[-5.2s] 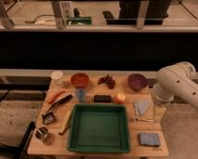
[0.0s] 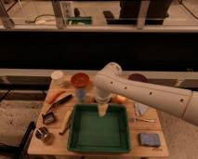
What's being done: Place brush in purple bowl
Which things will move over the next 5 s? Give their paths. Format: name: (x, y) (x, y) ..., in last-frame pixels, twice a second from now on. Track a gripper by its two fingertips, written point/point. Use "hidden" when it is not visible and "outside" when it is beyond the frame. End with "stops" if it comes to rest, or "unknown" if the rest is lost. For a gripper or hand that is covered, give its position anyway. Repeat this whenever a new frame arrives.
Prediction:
robot's right gripper: (101, 114)/(93, 93) (96, 114)/(88, 94) (90, 113)/(82, 93) (85, 114)/(76, 95) (83, 114)/(74, 96) (78, 113)/(71, 98) (74, 110)/(70, 102) (66, 114)/(58, 100) (59, 114)/(47, 97) (59, 110)/(49, 93) (58, 111)/(50, 94)

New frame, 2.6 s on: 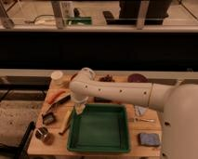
black-handled brush: (56, 108) (56, 108) (56, 108) (56, 108) (56, 108) (56, 108) (56, 108) (56, 108) (55, 108) (61, 104) (67, 100)
robot's right gripper: (78, 113)/(71, 99) (74, 110)/(70, 102) (63, 115)/(54, 99) (58, 113)/(47, 97) (59, 111)/(50, 93) (57, 111)/(49, 94) (57, 111)/(51, 94) (59, 110)/(54, 97) (57, 106)/(55, 101) (56, 102)/(55, 101) (52, 94)/(52, 93)

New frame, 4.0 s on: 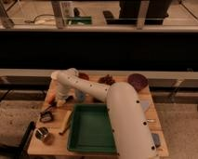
black-handled brush: (55, 108) (61, 104) (67, 100) (73, 96) (79, 92) (85, 88) (91, 84) (97, 80) (101, 81) (106, 81) (107, 81)
robot's right gripper: (57, 106)/(55, 101) (56, 102)/(55, 101) (52, 94)/(52, 93) (66, 79)/(65, 77) (87, 73)/(86, 72) (101, 73)/(100, 72) (98, 73)/(97, 72) (105, 73)/(104, 72) (105, 74)/(105, 73) (113, 74)/(113, 73) (116, 75)/(116, 74)

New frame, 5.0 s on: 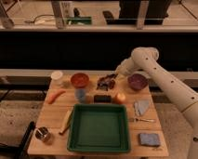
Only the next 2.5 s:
black-handled brush: (107, 81) (112, 80) (118, 78) (125, 77) (131, 76) (137, 75)
robot's right gripper: (116, 75)/(116, 74) (122, 74)/(122, 73) (127, 72)/(127, 71) (134, 71)/(133, 70) (140, 70)/(140, 69) (145, 69)/(145, 67)

